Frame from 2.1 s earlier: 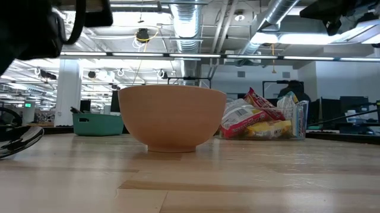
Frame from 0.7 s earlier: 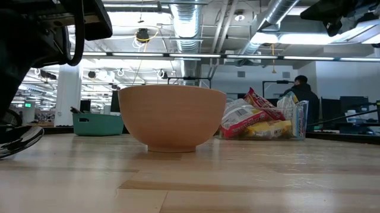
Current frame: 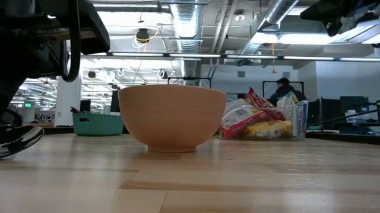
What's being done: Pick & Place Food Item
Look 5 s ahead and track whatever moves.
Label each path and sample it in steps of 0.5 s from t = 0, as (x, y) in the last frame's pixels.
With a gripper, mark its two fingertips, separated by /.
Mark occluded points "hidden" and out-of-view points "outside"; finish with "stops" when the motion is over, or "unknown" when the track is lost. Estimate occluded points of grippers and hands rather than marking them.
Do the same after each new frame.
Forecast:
robot's left gripper: outside outside outside outside outside outside outside (0, 76)/(1, 76) outside outside outside

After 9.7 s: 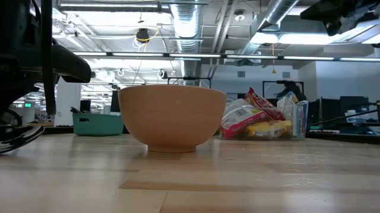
metal spoon: (10, 142) (10, 142) (21, 121) (108, 33) (131, 25) (122, 44) (106, 66) (91, 87) (87, 101) (87, 107) (90, 108)
robot's left gripper: outside outside outside (105, 32)/(106, 31) (133, 15)/(134, 14) (122, 33)/(123, 33) (110, 58)/(110, 58) (95, 86)/(95, 86) (87, 100)/(88, 101) (91, 104)/(91, 104) (96, 104)/(97, 104)

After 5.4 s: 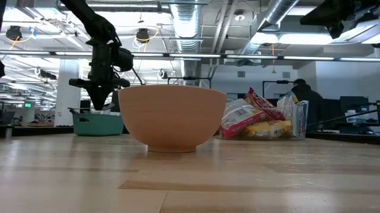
metal spoon: (92, 108) (85, 111) (83, 112) stops
robot's left gripper: (96, 104)/(97, 104) (96, 104)/(98, 104) (98, 102)/(99, 103) (131, 62)/(131, 61) outside outside outside outside outside outside outside
robot's right gripper: (300, 22)/(300, 22) (300, 22)/(300, 22) (300, 22)/(300, 22) (300, 23)/(300, 23) (300, 22)/(300, 22) (300, 22)/(300, 22) (300, 22)/(300, 22) outside outside outside (297, 1)/(297, 1)

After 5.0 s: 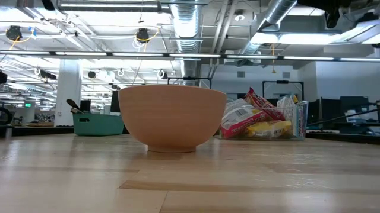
robot's left gripper: outside outside (97, 1)/(97, 0) (101, 15)/(101, 15) (103, 22)/(103, 22) (104, 25)/(104, 25) (110, 47)/(110, 46) (114, 61)/(114, 61) stops
robot's right gripper: (297, 1)/(297, 1) outside outside outside (307, 9)/(307, 9) (293, 39)/(293, 39) (290, 60)/(290, 60) stops

